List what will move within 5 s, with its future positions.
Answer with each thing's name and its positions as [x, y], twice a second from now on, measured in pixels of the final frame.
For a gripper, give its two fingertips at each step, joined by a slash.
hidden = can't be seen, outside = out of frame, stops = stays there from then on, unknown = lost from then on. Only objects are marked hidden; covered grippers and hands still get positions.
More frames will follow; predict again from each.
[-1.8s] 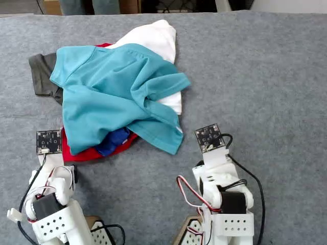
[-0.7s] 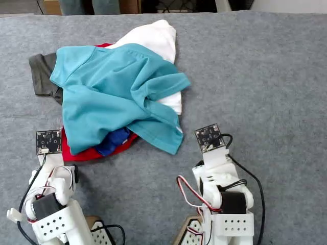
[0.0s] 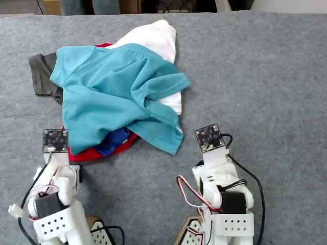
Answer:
teal shirt: [118, 95] [118, 95] [118, 95] [118, 95] [114, 93] [112, 105] [110, 127] [115, 132] [120, 133] [122, 134] [124, 136]
left gripper: [71, 172]/[75, 172] [59, 133]/[64, 133] [51, 96]/[57, 96] [69, 93]/[79, 93] [56, 80]/[64, 80] [43, 100]/[48, 100] [46, 155]/[51, 155] [71, 160]/[75, 161] [105, 151]/[109, 154] [106, 144]/[117, 145] [50, 142]/[76, 136]
right gripper: [201, 164]/[205, 163] [201, 164]/[205, 163] [201, 164]/[205, 163] [201, 164]/[205, 163] [201, 164]/[205, 163] [201, 164]/[205, 163] [201, 164]/[205, 163] [201, 164]/[205, 163] [201, 164]/[205, 163] [199, 163]/[204, 161] [195, 159]/[199, 157]

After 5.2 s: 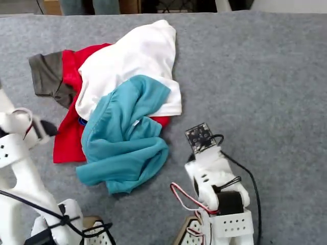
teal shirt: [124, 137] [124, 137] [124, 137] [122, 137] [156, 134] [218, 131] [217, 134] stops
white shirt: [133, 78] [133, 78] [133, 78] [133, 78] [133, 78] [133, 78] [123, 82] [86, 97] [51, 111] [55, 111] [55, 112]
red shirt: [104, 107] [104, 107] [104, 107] [104, 107] [104, 107] [104, 107] [93, 104] [54, 94] [17, 88] [6, 131] [12, 129]
dark blue garment: [107, 132] [107, 132] [107, 132] [107, 132] [107, 132] [107, 132] [107, 132] hidden hidden [19, 105] [24, 98]
left gripper: [25, 140]/[57, 132] [16, 159]/[43, 152] [13, 167]/[41, 161] [13, 167]/[41, 161] [18, 159]/[47, 152] [43, 130]/[75, 124] [76, 116]/[109, 114] outside outside [28, 93]/[47, 89] [79, 110]/[101, 108]
right gripper: [193, 157]/[197, 156] [173, 142]/[183, 137] [134, 148]/[153, 134] [126, 151]/[133, 145] [162, 135]/[167, 133] [225, 130]/[230, 130] [219, 139]/[224, 139] stops

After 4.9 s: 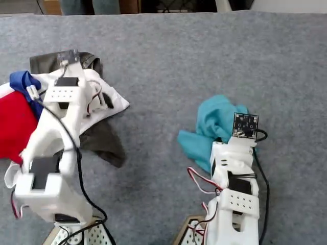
teal shirt: [217, 134] [217, 134] [201, 124] [185, 115] [180, 113] [194, 120] [208, 127] [215, 130] [215, 130] [209, 129] [211, 126]
white shirt: [59, 113] [43, 110] [31, 110] [19, 110] [11, 110] stops
red shirt: [14, 127] [7, 135] [8, 129] [9, 122] [10, 118] stops
dark blue garment: [28, 93] [13, 112] [10, 117] [8, 122] [6, 126] stops
dark grey shirt: [79, 104] [71, 101] [61, 104] [52, 107] [47, 108] stops
left gripper: [84, 110]/[113, 108] [64, 111]/[69, 110] outside outside outside outside [135, 128]/[173, 142] [154, 125]/[190, 139] [101, 120]/[138, 110] [87, 124]/[123, 111] [83, 124]/[119, 110]
right gripper: [219, 140]/[223, 140] [219, 140]/[223, 140] [204, 129]/[212, 128] [190, 119]/[202, 116] [188, 115]/[200, 110] [203, 121]/[213, 110] [219, 128]/[226, 111] [243, 128]/[251, 111] [257, 132]/[267, 115] [215, 123]/[225, 100] [209, 107]/[214, 99]

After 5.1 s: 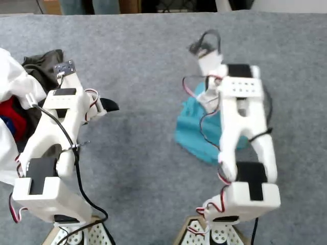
teal shirt: [212, 125] [238, 120] [250, 128] [260, 135] stops
left gripper: [83, 124]/[119, 109] [83, 124]/[118, 108] [83, 124]/[118, 108] [83, 124]/[118, 108] [83, 124]/[118, 108] [83, 124]/[118, 108] [83, 124]/[118, 107] [81, 136]/[116, 122] [68, 159]/[105, 149] [60, 171]/[97, 161] [58, 171]/[95, 159]
right gripper: [209, 103]/[214, 100] [267, 107]/[271, 105] [292, 131]/[297, 124] [299, 149]/[306, 136] [230, 139]/[239, 115] [224, 134]/[234, 116] [218, 130]/[228, 118] [231, 143]/[238, 134] [239, 154]/[244, 145] [241, 155]/[246, 146] [244, 153]/[249, 144]

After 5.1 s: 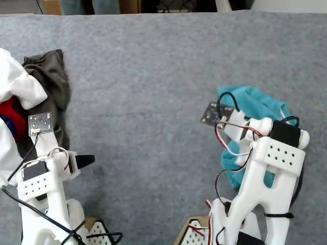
teal shirt: [260, 135] [260, 135] [260, 135] [260, 135] [244, 133] [229, 132] [218, 130] [220, 131] [222, 133] [243, 142] [268, 154]
left gripper: [58, 171]/[95, 159] [58, 171]/[89, 161] [58, 171]/[83, 162] [58, 170]/[77, 164] [59, 170]/[77, 165] [60, 169]/[77, 165] [61, 168]/[77, 165] [61, 168]/[77, 165] [61, 168]/[77, 165] [112, 153]/[127, 152] [176, 133]/[190, 137]
right gripper: [244, 153]/[249, 144] [247, 151]/[251, 143] [250, 148]/[253, 142] [253, 145]/[255, 140] [218, 103]/[222, 99] [184, 61]/[188, 57] [162, 34]/[167, 31] [188, 72]/[192, 69] [213, 110]/[218, 106] [251, 134]/[254, 130] [290, 154]/[294, 150]

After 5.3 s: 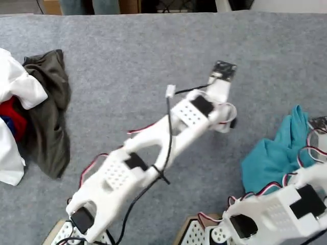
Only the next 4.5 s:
teal shirt: [284, 161] [285, 163] [285, 164] [282, 163] [274, 156] [266, 148] [258, 140] [218, 91] [231, 96] [236, 131]
left gripper: [215, 121]/[227, 127] [247, 158]/[254, 162] [233, 151]/[237, 154] [228, 124]/[232, 126] [221, 113]/[225, 116] [212, 107]/[216, 109] [203, 101]/[207, 103] [115, 49]/[119, 50] [52, 62]/[57, 62] [100, 109]/[104, 110]
right gripper: [314, 166]/[317, 162] [323, 188]/[326, 185] [321, 181]/[325, 178] [317, 177]/[320, 174] [311, 165]/[315, 162] [306, 150]/[310, 148] [300, 135]/[305, 134] [257, 62]/[262, 61] [268, 43]/[274, 41] [266, 87]/[272, 85]

